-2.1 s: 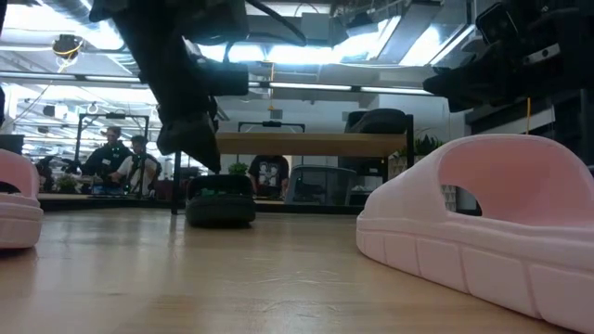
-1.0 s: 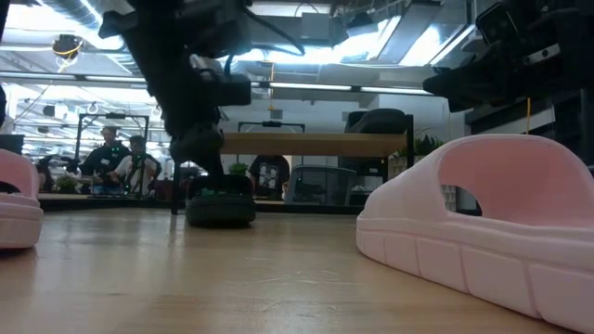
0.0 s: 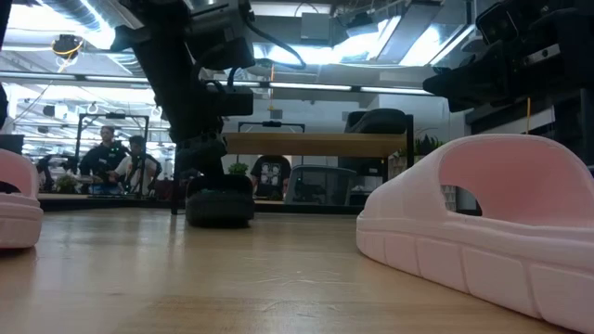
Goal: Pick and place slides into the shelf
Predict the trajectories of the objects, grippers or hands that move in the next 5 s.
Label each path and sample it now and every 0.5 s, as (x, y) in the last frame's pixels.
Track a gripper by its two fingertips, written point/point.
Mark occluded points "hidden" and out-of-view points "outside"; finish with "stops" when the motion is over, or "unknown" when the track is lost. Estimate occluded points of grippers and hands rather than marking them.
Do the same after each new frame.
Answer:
black slide sandal: (219, 201) (219, 201) (218, 201) (216, 201) (222, 181) (244, 125) (257, 102) (271, 79) (284, 64) (296, 81) (308, 99)
robot's left gripper: (221, 175)/(222, 181) (221, 175)/(222, 181) (221, 178)/(221, 178) (221, 176)/(221, 176) (232, 164)/(232, 164) (254, 116)/(254, 116) (257, 47)/(257, 47) (269, 51)/(269, 51) (280, 45)/(280, 45) (290, 63)/(290, 63) (306, 77)/(306, 77)

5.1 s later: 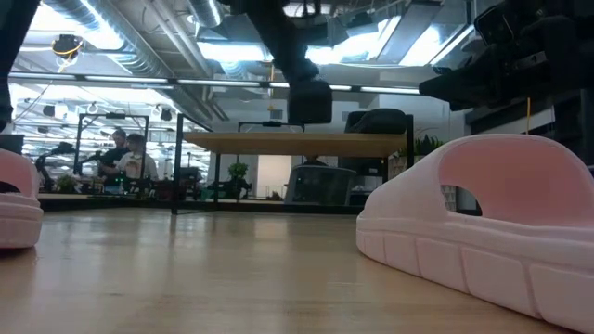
black slide sandal: (310, 102) (316, 108) (323, 113) (327, 120) stops
robot's left gripper: (307, 85)/(307, 85) (312, 88)/(312, 88) (317, 97)/(317, 97) (322, 108)/(322, 108) (324, 108)/(324, 108) (323, 106)/(325, 109) (323, 103)/(328, 110) (325, 97)/(330, 106) (330, 90)/(334, 100) (324, 48)/(329, 53) (292, 41)/(296, 40)

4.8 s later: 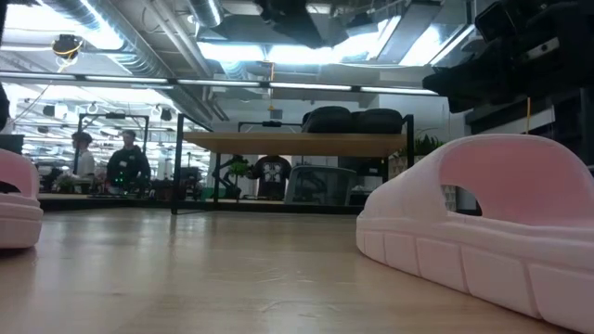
robot's left gripper: (314, 44)/(318, 44) (250, 37)/(250, 33) (200, 42)/(195, 35) (187, 29)/(174, 21) (184, 41)/(170, 35) (160, 51)/(145, 44) (151, 49)/(133, 42) (151, 51)/(133, 40) (151, 51)/(133, 40) (151, 51)/(133, 40) (155, 58)/(140, 46)
robot's right gripper: (422, 76)/(421, 77) (425, 67)/(423, 68) (424, 59)/(422, 60) (425, 66)/(423, 67) (433, 55)/(431, 56) outside outside outside outside outside outside

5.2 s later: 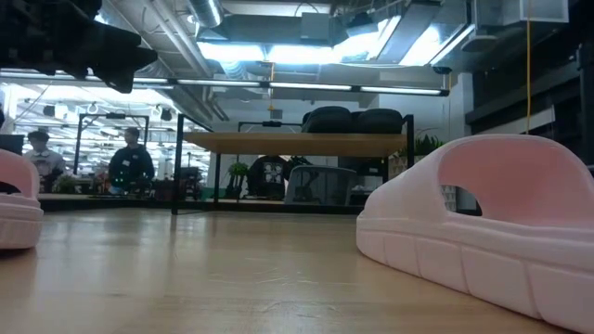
robot's left gripper: (155, 56)/(140, 43) (152, 45)/(135, 31) (139, 1)/outside (117, 59)/(104, 45) (63, 132)/(56, 117) outside outside outside outside outside outside
robot's right gripper: outside outside (439, 24)/(438, 25) (437, 19)/(436, 20) (436, 19)/(436, 19) (436, 18)/(436, 19) stops

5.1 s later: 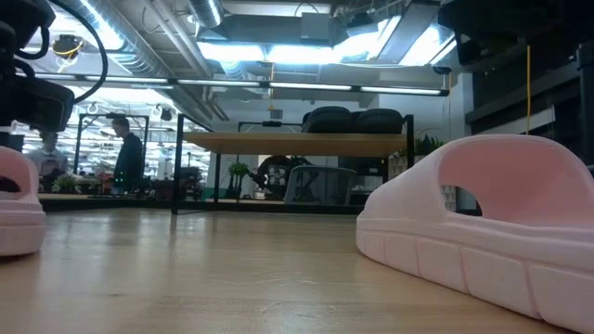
pink slide sandal: (11, 205) (11, 204) (11, 205) (10, 205) (10, 205) (10, 205) (9, 206) (6, 209) (5, 204) (29, 190) (92, 179)
robot's left gripper: outside outside outside outside outside outside outside outside outside outside (32, 98)/(32, 98)
robot's right gripper: (435, 10)/(434, 10) (434, 2)/(433, 3) (434, 3)/(433, 3) (434, 2)/(433, 3) outside outside outside outside outside outside outside

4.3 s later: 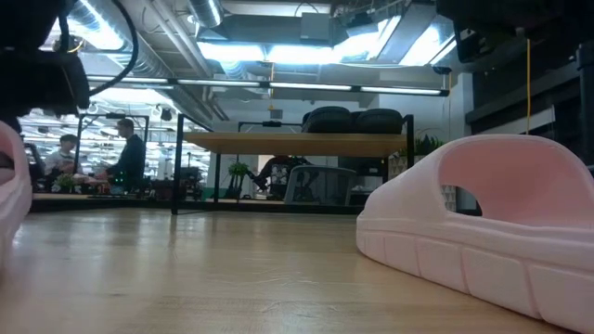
pink slide sandal: (5, 195) (67, 183) (112, 169) (132, 150) (139, 148) (142, 148) (159, 142) (168, 137) (174, 131) (180, 125) (178, 116)
robot's left gripper: outside outside (69, 74)/(69, 74) (74, 71)/(74, 71) (84, 71)/(84, 71) (85, 72)/(85, 72) (105, 78)/(105, 78) (124, 70)/(124, 70) (128, 65)/(128, 65) (130, 57)/(130, 57) (130, 57)/(130, 57)
robot's right gripper: outside outside outside (264, 23)/(262, 16) (201, 41)/(200, 31) (172, 24)/(172, 14) (174, 37)/(173, 28) (175, 46)/(174, 25) (186, 75)/(185, 61) (187, 80)/(186, 65) (185, 74)/(185, 64)

